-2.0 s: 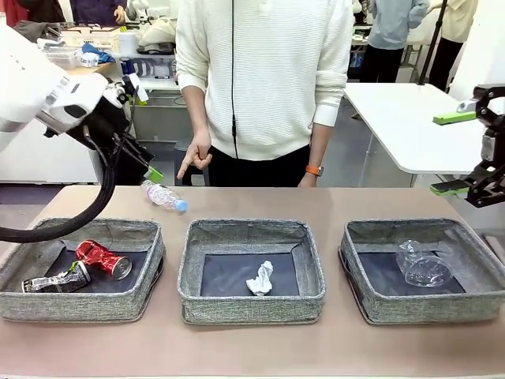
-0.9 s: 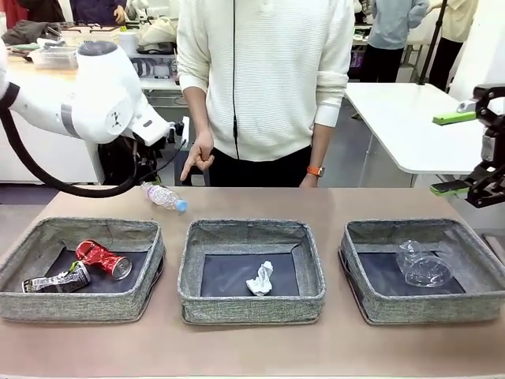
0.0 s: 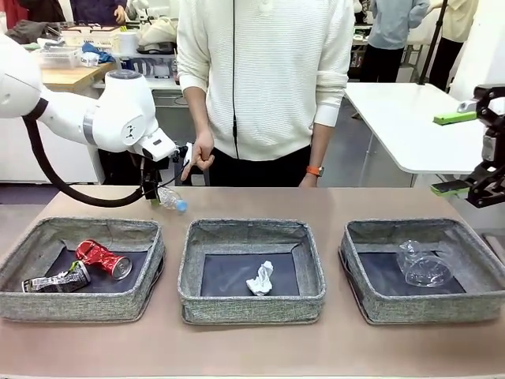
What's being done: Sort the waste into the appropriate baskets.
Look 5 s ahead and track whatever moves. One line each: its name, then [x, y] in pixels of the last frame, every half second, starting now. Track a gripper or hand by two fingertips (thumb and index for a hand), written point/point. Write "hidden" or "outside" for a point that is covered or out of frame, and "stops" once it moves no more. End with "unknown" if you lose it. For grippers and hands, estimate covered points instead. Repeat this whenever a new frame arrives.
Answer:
robot's left gripper: [154, 203]/[157, 182] [160, 206]/[162, 187] [159, 207]/[161, 188] [158, 210]/[159, 204] [159, 209]/[159, 206] [156, 207]/[156, 207] [155, 206]/[156, 200] [153, 208]/[155, 196] [153, 201]/[157, 185] [155, 181]/[158, 164] [162, 192]/[163, 175]

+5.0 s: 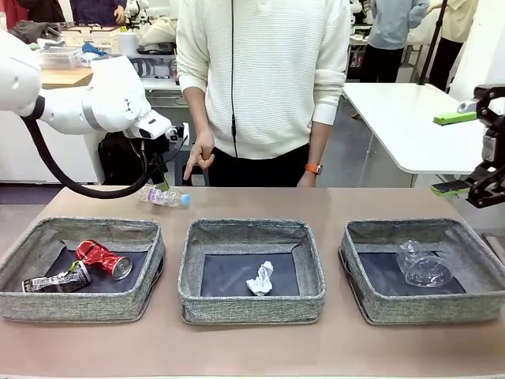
clear plastic bottle with blue cap: [162, 197] [165, 199] [164, 201] [164, 198] [159, 188] [136, 145] [107, 138] [107, 140] [124, 136] [180, 113] [220, 86]
hand on the left: [206, 158]/[185, 179] [207, 158]/[186, 179] [207, 159]/[186, 180] [207, 159]/[186, 181] [206, 159]/[185, 181] [208, 163]/[200, 177] [197, 185]/[190, 195] [189, 190]/[182, 200] [184, 189]/[178, 200] [193, 189]/[186, 200] [205, 189]/[197, 200]
hand on the right: [296, 189]/[302, 201] [297, 189]/[303, 201] [297, 189]/[303, 201] [297, 189]/[303, 201] [296, 189]/[302, 201] [291, 189]/[298, 201] [280, 189]/[286, 200] [275, 188]/[281, 199] [274, 188]/[281, 199] [282, 189]/[288, 199] [291, 189]/[297, 200]
robot's left gripper: [162, 192]/[163, 175] [156, 211]/[158, 196] [158, 208]/[159, 204] [157, 205]/[157, 205] [155, 202]/[156, 200] [136, 158]/[136, 158] [105, 156]/[105, 156] [104, 161]/[104, 161] [132, 155]/[132, 155] [192, 142]/[192, 142] [244, 113]/[244, 113]

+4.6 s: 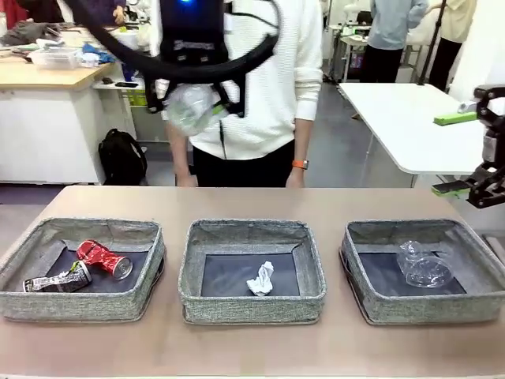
clear plastic bottle with blue cap: [192, 108] [227, 80] [262, 52] [262, 54] [262, 54] [262, 54] [262, 54] [262, 54] [291, 67] [355, 114] [385, 206]
hand on the left: [197, 189]/[190, 200] [207, 189]/[199, 200] [216, 189]/[208, 200] stops
hand on the right: [285, 189]/[291, 199] [293, 189]/[299, 200] [301, 190]/[307, 201] [301, 190]/[307, 201] [301, 189]/[308, 199] [315, 173]/[324, 185] [341, 175]/[371, 195] [340, 180]/[372, 200] stops
robot's left gripper: [202, 136]/[202, 136] [251, 107]/[251, 107] [263, 91]/[263, 91] [264, 93]/[264, 93] [264, 93]/[264, 93] [264, 93]/[264, 93] [264, 93]/[264, 93] [264, 93]/[264, 93] [277, 96]/[277, 96] [358, 143]/[358, 143] [388, 225]/[388, 225]
robot's right gripper: [437, 189]/[437, 124] [437, 189]/[437, 123] [437, 189]/[437, 123] [437, 189]/[437, 123] [437, 189]/[437, 123] [437, 189]/[437, 123] [437, 189]/[437, 123] [437, 189]/[437, 123] [444, 194]/[442, 129] outside outside

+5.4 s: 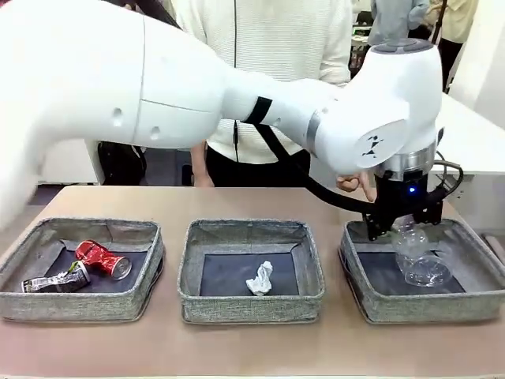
clear plastic bottle with blue cap: [409, 235] [422, 235] [427, 236] [414, 245] [393, 259] [376, 270] stops
crushed clear plastic cup: [424, 265] [424, 265] [424, 265] [427, 264] [434, 262] [439, 261] stops
hand on the left: [214, 189]/[206, 200] [214, 189]/[206, 200] [214, 189]/[206, 200] [214, 189]/[206, 200] [213, 189]/[205, 200] [212, 189]/[204, 200] [205, 189]/[197, 199] [191, 190]/[184, 200] [191, 188]/[185, 198] [199, 188]/[193, 198] [214, 189]/[207, 199]
hand on the right: [339, 180]/[372, 201] [340, 179]/[371, 199] [340, 179]/[371, 199] [339, 178]/[371, 197] [339, 176]/[370, 194] [331, 171]/[353, 184] [299, 163]/[290, 162] [290, 190]/[296, 200] [287, 189]/[294, 200] [293, 190]/[299, 201] [305, 191]/[311, 202]
robot's left gripper: [405, 240]/[405, 240] [421, 241]/[421, 241] [439, 233]/[400, 242] [436, 234]/[402, 242] [442, 228]/[396, 239] [444, 223]/[394, 233] [356, 144]/[298, 159] [195, 129]/[146, 158] [147, 109]/[118, 156] [114, 130]/[103, 183] [105, 109]/[95, 163]
robot's right gripper: outside outside outside outside outside outside outside [428, 165]/[423, 99] [385, 154]/[384, 92] [382, 136]/[387, 79] [377, 139]/[381, 81]

